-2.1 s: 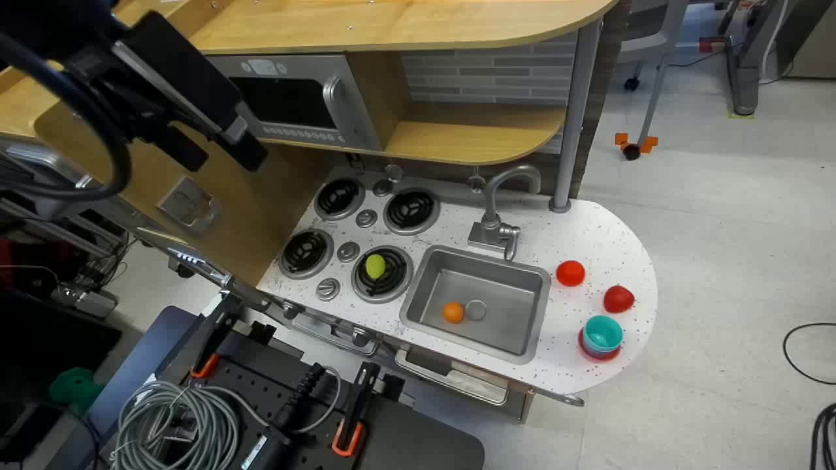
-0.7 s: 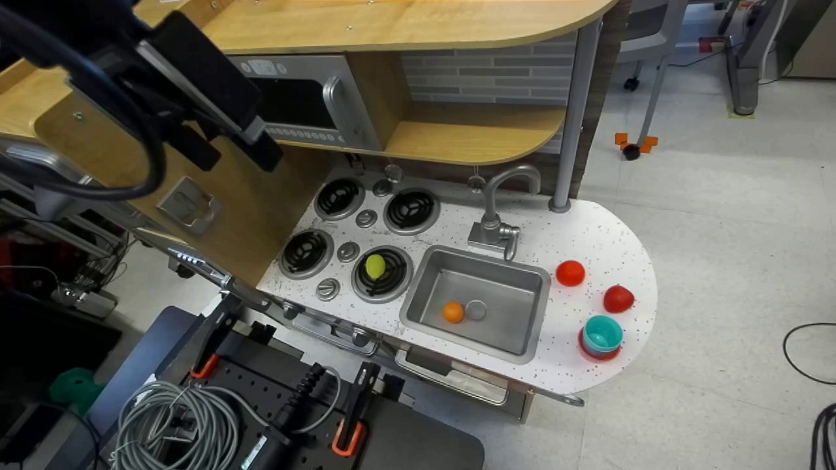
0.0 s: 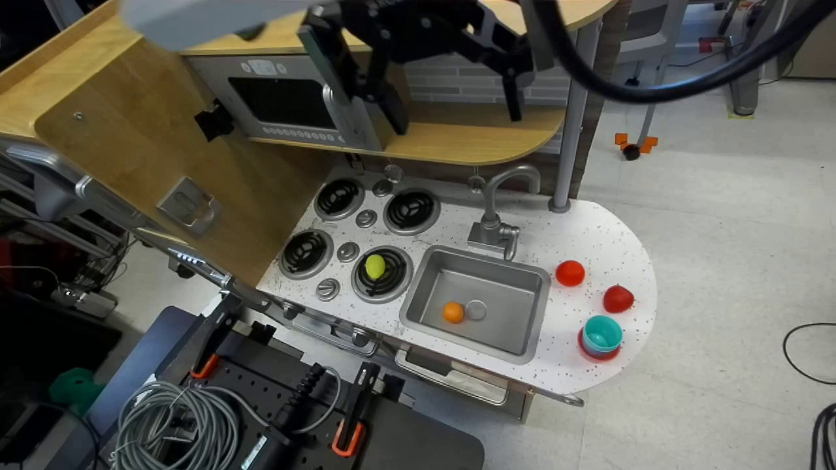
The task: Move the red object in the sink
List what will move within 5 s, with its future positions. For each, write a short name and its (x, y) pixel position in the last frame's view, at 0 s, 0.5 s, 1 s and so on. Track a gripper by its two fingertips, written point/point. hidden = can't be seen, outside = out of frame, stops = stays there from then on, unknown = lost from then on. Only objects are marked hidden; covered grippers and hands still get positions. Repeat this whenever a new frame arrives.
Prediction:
red-orange toy tomato: (570, 273) (570, 273) (570, 273) (570, 273) (570, 273) (570, 273) (570, 273) (570, 273) (570, 273) (578, 268) (587, 263)
gripper: (517, 111)/(411, 127) (545, 162)/(468, 168) (617, 207)/(535, 203) (618, 233)/(547, 227) (644, 274)/(576, 265) (629, 278)/(567, 271) (609, 271)/(551, 267) (595, 265)/(541, 266) (602, 271)/(548, 273) (585, 282)/(550, 283) (596, 265)/(567, 267)

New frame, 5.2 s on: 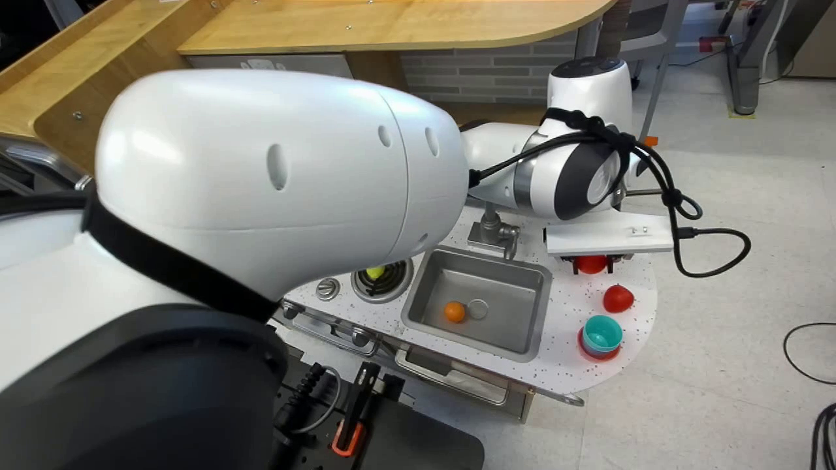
red-orange toy tomato: (590, 261) (600, 265) (593, 265) (546, 297) (523, 304) (506, 306) (498, 309) (505, 316) (509, 320) stops
gripper: (607, 268)/(578, 270) (639, 267)/(606, 268) (612, 275)/(579, 275) (571, 309)/(538, 308) (519, 311)/(490, 311) (497, 307)/(471, 307) (522, 319)/(497, 318) (529, 318)/(505, 317) (523, 330)/(499, 329) (522, 331)/(497, 331) (525, 324)/(480, 323)

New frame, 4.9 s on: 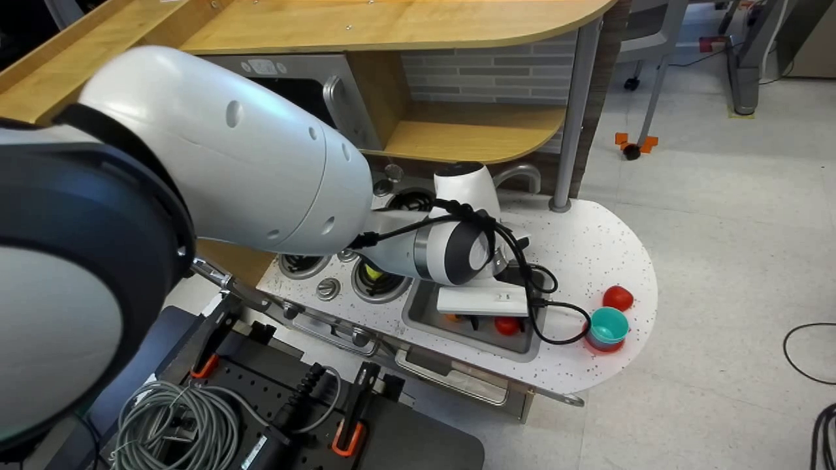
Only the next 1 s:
gripper: (522, 327)/(481, 326) (534, 315)/(486, 311) (556, 323)/(499, 315)

